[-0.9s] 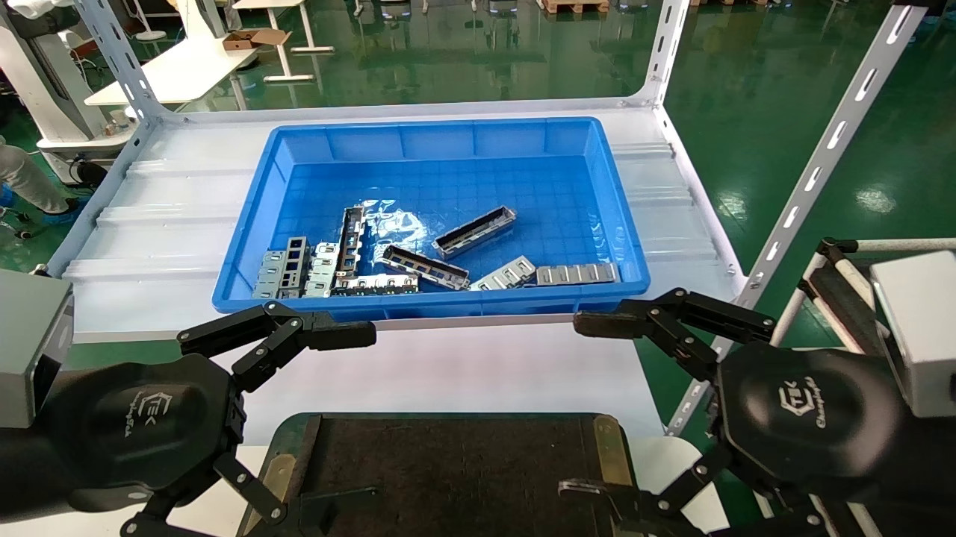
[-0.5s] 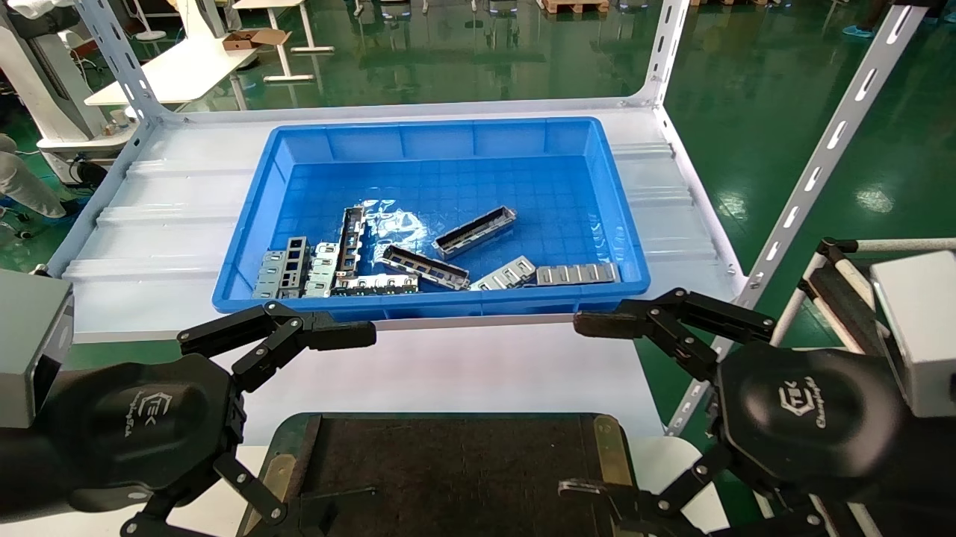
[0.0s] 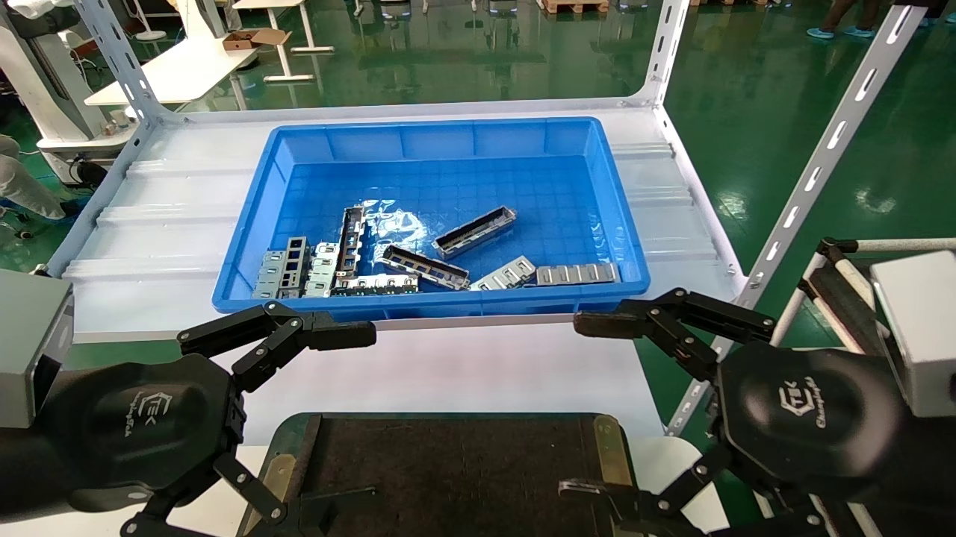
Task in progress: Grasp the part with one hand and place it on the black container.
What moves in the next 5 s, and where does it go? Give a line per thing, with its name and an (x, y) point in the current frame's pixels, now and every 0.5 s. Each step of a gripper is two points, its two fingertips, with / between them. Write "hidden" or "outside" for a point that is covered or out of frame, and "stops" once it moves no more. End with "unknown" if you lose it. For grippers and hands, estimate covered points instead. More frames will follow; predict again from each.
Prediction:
rectangular metal part: (475, 231) (475, 231) (475, 231) (475, 231) (475, 231) (475, 231) (475, 231) (475, 231) (476, 224) (478, 212) (483, 202)
robot's left gripper: (356, 486)/(355, 352) (362, 484)/(361, 352) (403, 419)/(387, 315) (449, 327)/(421, 257) (479, 258)/(445, 208) (484, 244)/(447, 204) (473, 243)/(435, 208) (468, 247)/(432, 216) (465, 249)/(440, 227) (462, 243)/(451, 233) (473, 218)/(463, 209)
robot's right gripper: (573, 490)/(573, 321) (574, 490)/(573, 321) (574, 490)/(573, 321) (574, 490)/(573, 321) (574, 490)/(573, 321) (574, 490)/(573, 321) (574, 490)/(573, 321) (568, 482)/(569, 325) (552, 453)/(555, 344) (542, 415)/(543, 373) (540, 398)/(541, 389)

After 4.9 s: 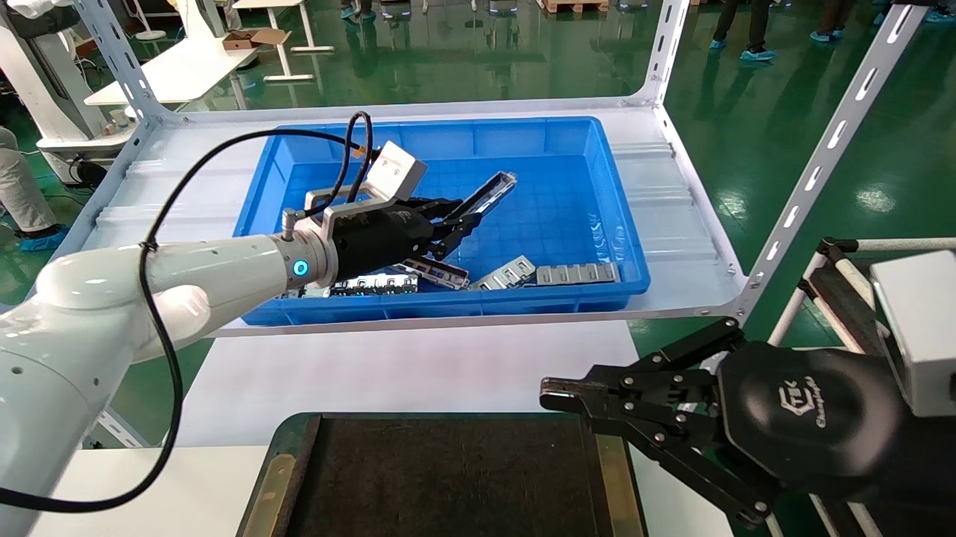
rectangular metal part: (480, 203) (499, 197) (514, 280) (517, 431) (504, 452) (491, 473) (481, 459) (476, 453) (480, 455) stops
robot's left gripper: (469, 223)/(459, 214) (480, 224)/(472, 212) (484, 300)/(478, 285) (500, 433)/(494, 415) (503, 516)/(494, 500) (489, 502)/(477, 493) (480, 483)/(468, 480) (478, 475)/(466, 473) (481, 476)/(469, 476) stops

